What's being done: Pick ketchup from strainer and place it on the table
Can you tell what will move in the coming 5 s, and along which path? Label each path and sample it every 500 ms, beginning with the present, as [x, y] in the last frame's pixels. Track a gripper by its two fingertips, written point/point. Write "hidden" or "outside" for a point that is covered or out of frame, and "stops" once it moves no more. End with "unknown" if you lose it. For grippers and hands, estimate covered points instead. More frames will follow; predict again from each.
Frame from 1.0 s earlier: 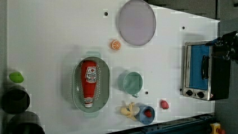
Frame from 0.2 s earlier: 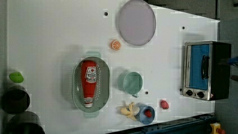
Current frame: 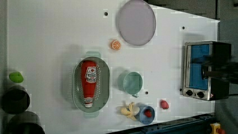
red ketchup bottle: [89, 81] [89, 81] [89, 81] [89, 81] [89, 81] [89, 81] [92, 84] [106, 82] [131, 74] [155, 65] [185, 55]
black robot gripper: [194, 60]/[213, 63] [128, 83]/[151, 85] [97, 98]/[120, 100] [88, 92]/[108, 92] [86, 86]/[102, 86] [84, 82]/[98, 82] [86, 84]/[98, 84] [100, 82]/[113, 82] [125, 72]/[137, 72] [149, 63]/[162, 63] [179, 52]/[191, 52]

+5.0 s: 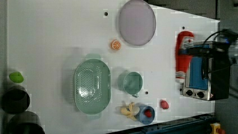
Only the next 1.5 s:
red ketchup bottle: [184, 55] [194, 62] [177, 70] [154, 74]
black robot gripper: [178, 52]/[190, 52] [191, 58]/[202, 59] [173, 66]/[183, 67] [155, 68]/[167, 71]

